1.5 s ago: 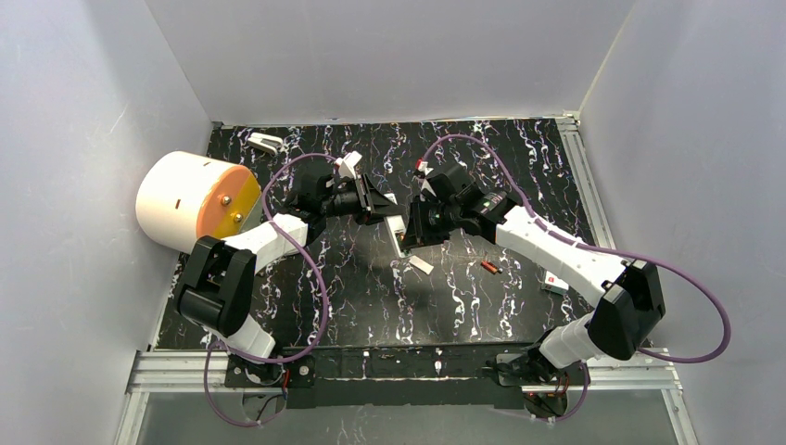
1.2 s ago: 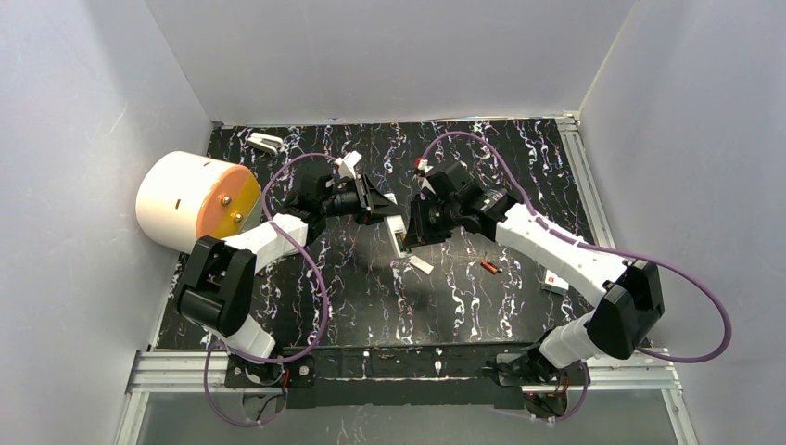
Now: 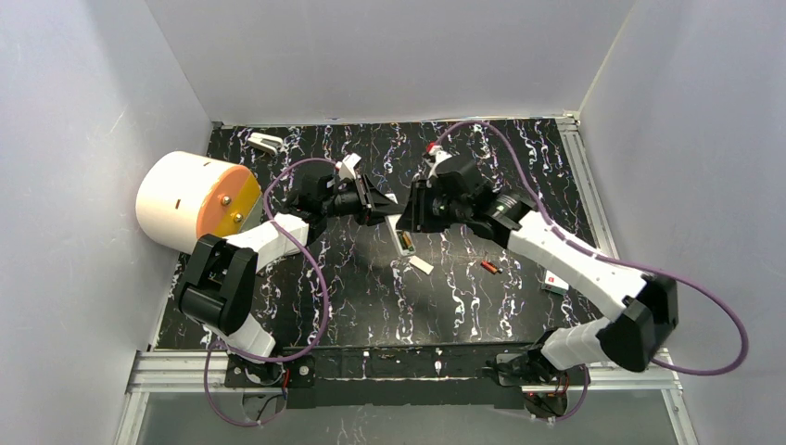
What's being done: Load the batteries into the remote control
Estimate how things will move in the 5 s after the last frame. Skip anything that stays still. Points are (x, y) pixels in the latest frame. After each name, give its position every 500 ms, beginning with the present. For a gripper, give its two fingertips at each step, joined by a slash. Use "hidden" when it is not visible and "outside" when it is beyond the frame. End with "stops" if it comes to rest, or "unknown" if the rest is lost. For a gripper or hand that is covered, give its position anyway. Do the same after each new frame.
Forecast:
white remote control: (398, 225) (400, 204) (402, 183) (404, 166) (403, 167) (400, 165) (397, 166) (399, 171) (398, 175) (388, 187) (375, 198)
robot's left gripper: (402, 213)/(404, 210) (406, 180)/(406, 175) (407, 154)/(405, 148) (408, 152)/(406, 146) (408, 152)/(406, 147) (405, 150)/(403, 145) (401, 148)/(400, 144) (402, 152)/(402, 149) (402, 156)/(402, 154) (386, 169)/(387, 166) (370, 184)/(374, 181)
robot's right gripper: (397, 225)/(407, 225) (410, 180)/(428, 185) (433, 176)/(438, 184) (422, 173)/(423, 183) (417, 174)/(417, 180) (414, 174)/(415, 178) (413, 177)/(414, 181) (413, 180)/(418, 191) (411, 189)/(420, 194) (404, 189)/(428, 178) (386, 209)/(405, 181)

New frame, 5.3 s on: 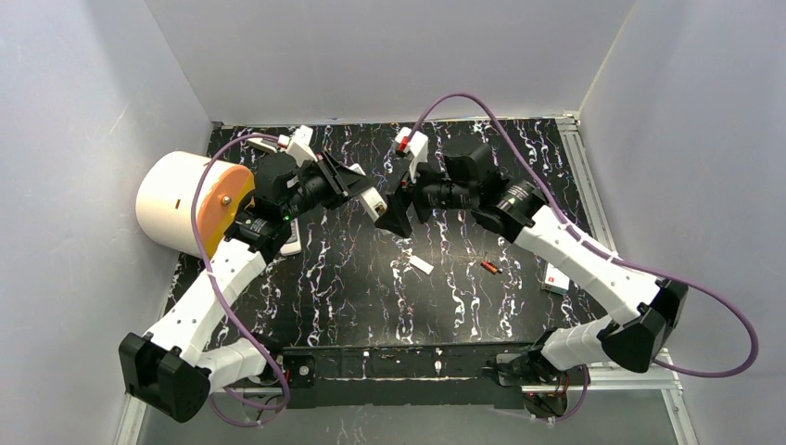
white remote control: (372, 199) (370, 200) (372, 210) (375, 254) (370, 274) stops
robot's left gripper: (370, 182)/(374, 180) (370, 184)/(374, 182) (337, 204)/(359, 188) (271, 227)/(302, 201) (270, 226)/(303, 202) (269, 225)/(303, 202) (269, 225)/(303, 203) (281, 222)/(313, 202) (296, 225)/(327, 208) (301, 225)/(331, 208) (323, 256)/(347, 241)
robot's right gripper: (375, 222)/(392, 196) (370, 220)/(378, 211) (376, 228)/(384, 217) (382, 271)/(388, 260) (377, 285)/(382, 273) (378, 290)/(383, 276) (368, 283)/(376, 263) (396, 251)/(411, 235) (414, 269)/(427, 256) (419, 270)/(427, 262) (421, 267)/(426, 262)

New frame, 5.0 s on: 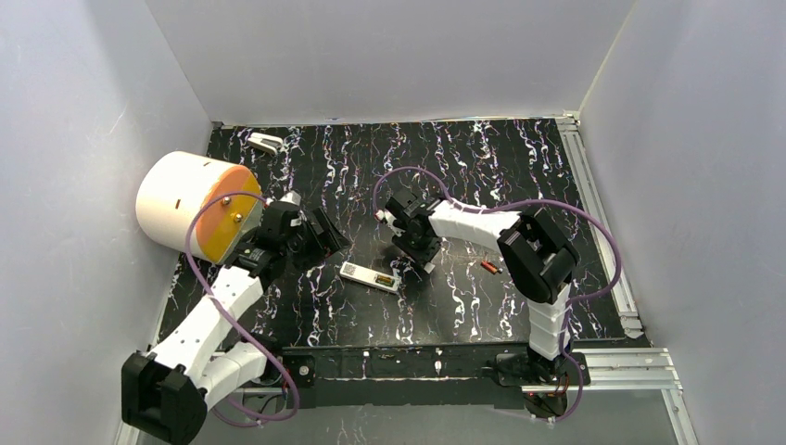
small white battery cover: (422, 263) (421, 268) (398, 270) (392, 267) (388, 264) hidden (390, 234) (388, 216) (387, 210) (386, 208) (389, 219)
robot's left gripper: (324, 257)/(348, 242) (358, 263)/(372, 251) (367, 261)/(380, 250) (375, 259)/(387, 250) (381, 262)/(387, 257) (387, 254)/(387, 253) (386, 227)/(386, 226) (382, 203)/(383, 202) (380, 200)/(380, 199) (379, 202)/(380, 201) (370, 217)/(381, 198)
robot's right gripper: (421, 267)/(426, 262) (419, 271)/(423, 266) (402, 267)/(406, 262) (392, 268)/(396, 264) (388, 268)/(392, 263) (384, 271)/(395, 258) (390, 233)/(407, 231) (393, 208)/(398, 220) (395, 209)/(395, 213) stops

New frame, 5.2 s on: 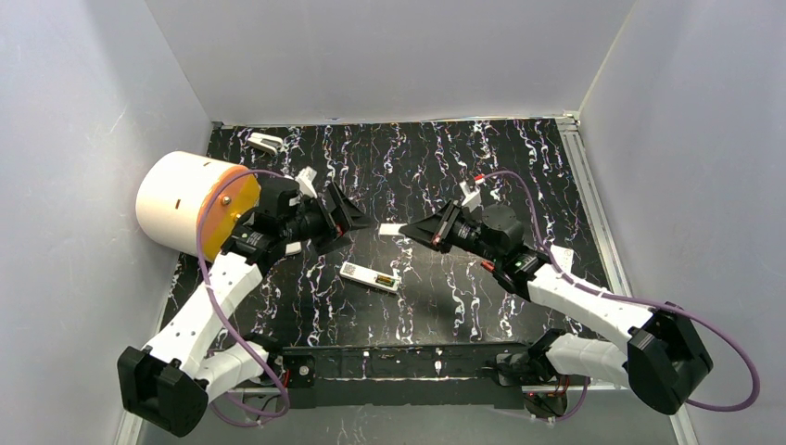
small white battery cover: (392, 229) (402, 282) (400, 299) (392, 285) (386, 279) stops
robot's left gripper: (351, 239)/(374, 220) (319, 260)/(352, 246) (323, 271)/(354, 259) (318, 269)/(347, 256) (326, 268)/(343, 260) (327, 274)/(344, 266) stops
robot's right gripper: (401, 229)/(401, 229) (407, 279)/(407, 279) (400, 293)/(400, 293) (396, 284)/(396, 284) (386, 272)/(386, 272) (392, 273)/(392, 273) (390, 271)/(390, 271) (392, 274)/(392, 274) (391, 277)/(394, 279) (394, 276)/(404, 283) (387, 271)/(400, 276)

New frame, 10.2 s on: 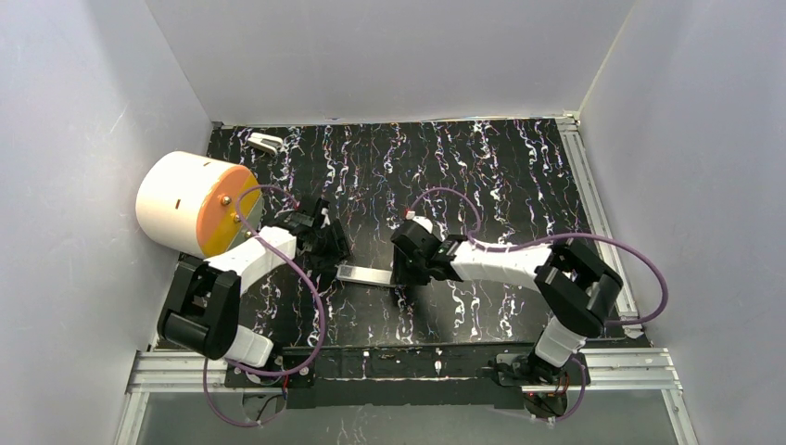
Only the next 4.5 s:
white remote control: (367, 277) (367, 277) (367, 277) (366, 271) (394, 215) (417, 194) (425, 192) stops
small white battery cover: (384, 278) (384, 278) (384, 278) (382, 276) (402, 227) (420, 207) (427, 204) stops
robot's left gripper: (335, 269)/(354, 260) (309, 254)/(342, 240) (271, 251)/(306, 232) (262, 255)/(297, 234) (274, 252)/(310, 237) (279, 246)/(316, 236) (276, 241)/(312, 235) (278, 247)/(314, 240) stops
robot's right gripper: (392, 280)/(403, 280) (377, 262)/(402, 251) (365, 285)/(379, 263) (366, 279)/(371, 271) (382, 212)/(392, 207) (421, 192)/(432, 191) (423, 188)/(443, 187) (430, 199)/(437, 198) stops

